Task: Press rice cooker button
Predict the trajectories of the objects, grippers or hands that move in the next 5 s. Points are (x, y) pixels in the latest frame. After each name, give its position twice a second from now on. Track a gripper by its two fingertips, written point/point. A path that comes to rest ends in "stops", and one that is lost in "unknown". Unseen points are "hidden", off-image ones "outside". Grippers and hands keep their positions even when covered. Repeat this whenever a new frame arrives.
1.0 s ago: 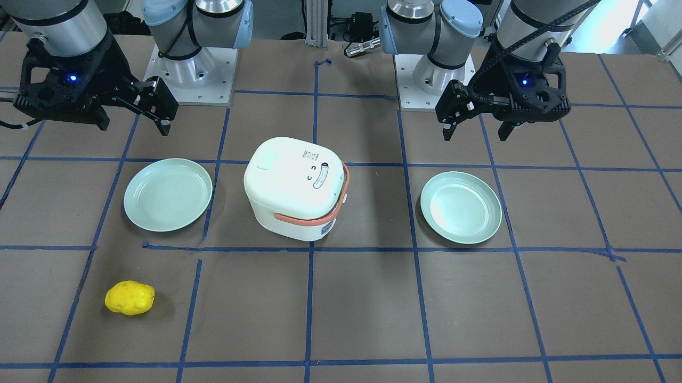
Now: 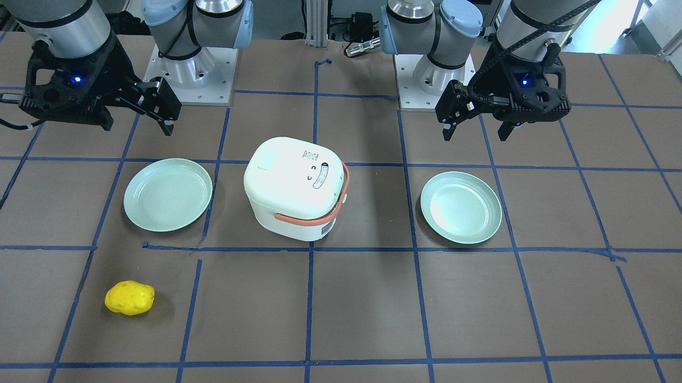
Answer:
left gripper: (168, 135)/(108, 130) (170, 138)/(112, 133) (199, 141)/(157, 137) (230, 144)/(206, 142) (260, 148)/(255, 147) (265, 153)/(260, 153) (266, 159)/(261, 159) (268, 161)/(263, 160) (270, 164)/(265, 162) (240, 169)/(210, 164) (198, 170)/(142, 162)

